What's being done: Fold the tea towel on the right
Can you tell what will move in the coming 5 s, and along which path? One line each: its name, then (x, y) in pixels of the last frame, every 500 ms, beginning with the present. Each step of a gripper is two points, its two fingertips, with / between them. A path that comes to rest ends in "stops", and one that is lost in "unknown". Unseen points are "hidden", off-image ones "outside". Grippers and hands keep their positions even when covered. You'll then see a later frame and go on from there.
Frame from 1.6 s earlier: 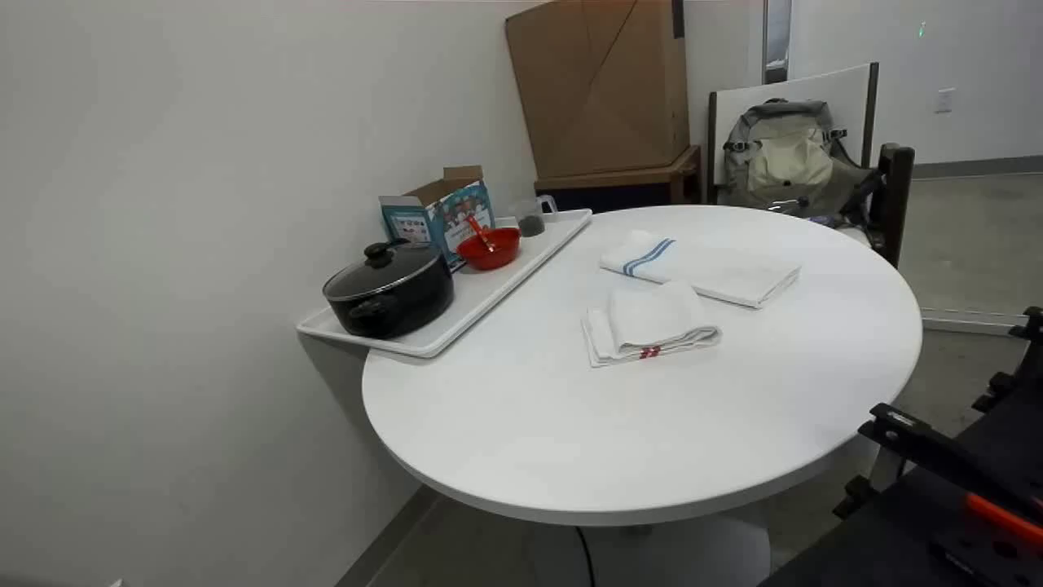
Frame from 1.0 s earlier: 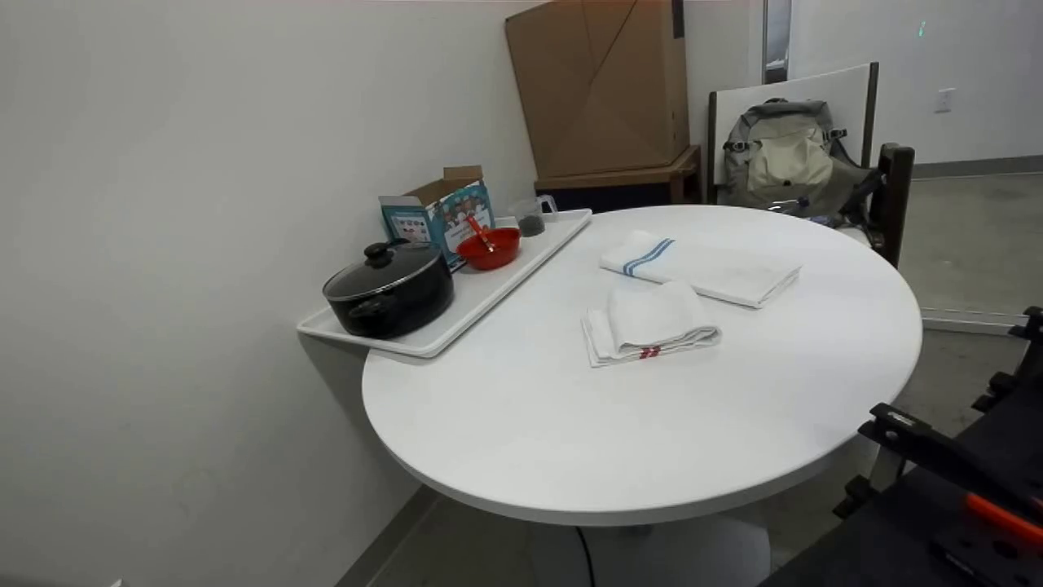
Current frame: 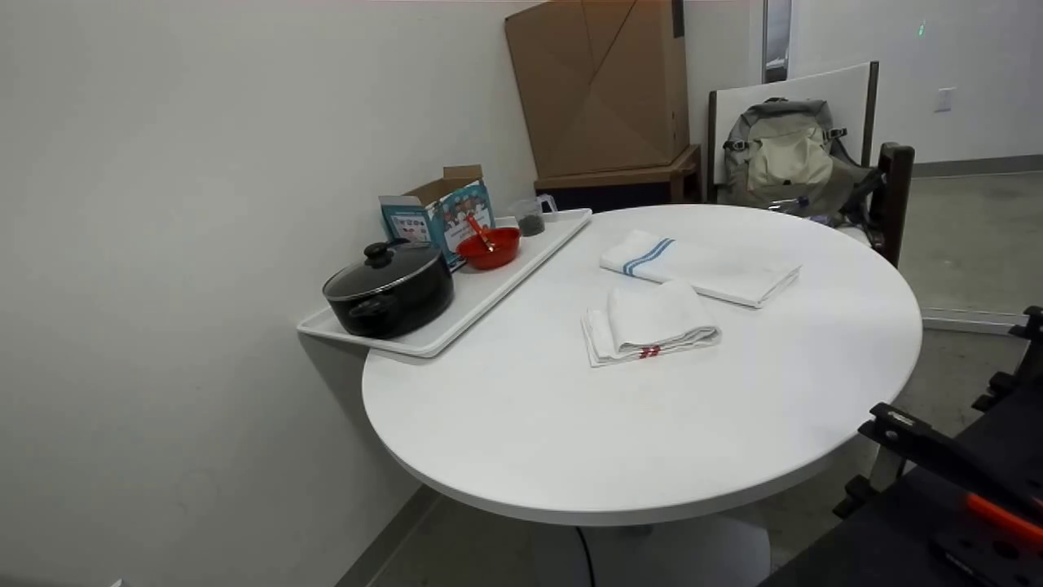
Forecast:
gripper: outside (801, 49)/(734, 43) (793, 105)/(733, 93) (780, 138)/(726, 122) (779, 178)/(727, 163) (791, 221)/(738, 206) (798, 257)/(744, 244) (803, 277)/(746, 265) (801, 286)/(755, 277) (776, 282)/(764, 280) (765, 279)/(760, 278)

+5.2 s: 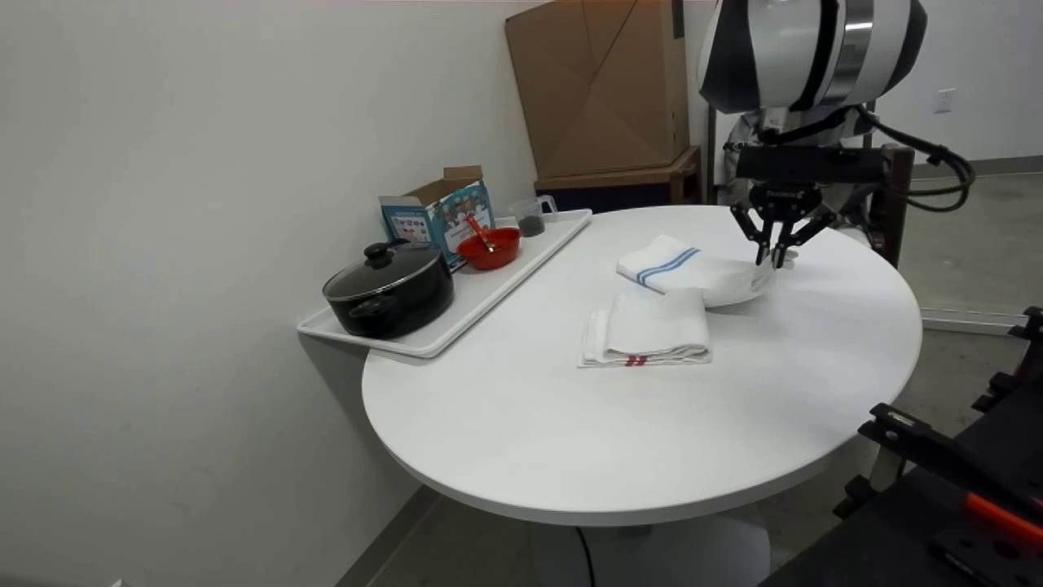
white tea towel with blue stripes: (704, 272) (716, 257) (728, 242) (727, 241) (717, 249) (706, 256) (702, 263) (699, 269) stops
gripper: (771, 269)/(765, 268) (799, 228)/(791, 227) (788, 166)/(781, 165) (771, 159)/(764, 157) (745, 167)/(739, 165) (719, 178)/(713, 176) (712, 209)/(707, 207) (700, 220)/(696, 218) (700, 254)/(695, 252) (708, 262)/(685, 257) (709, 261)/(660, 254)

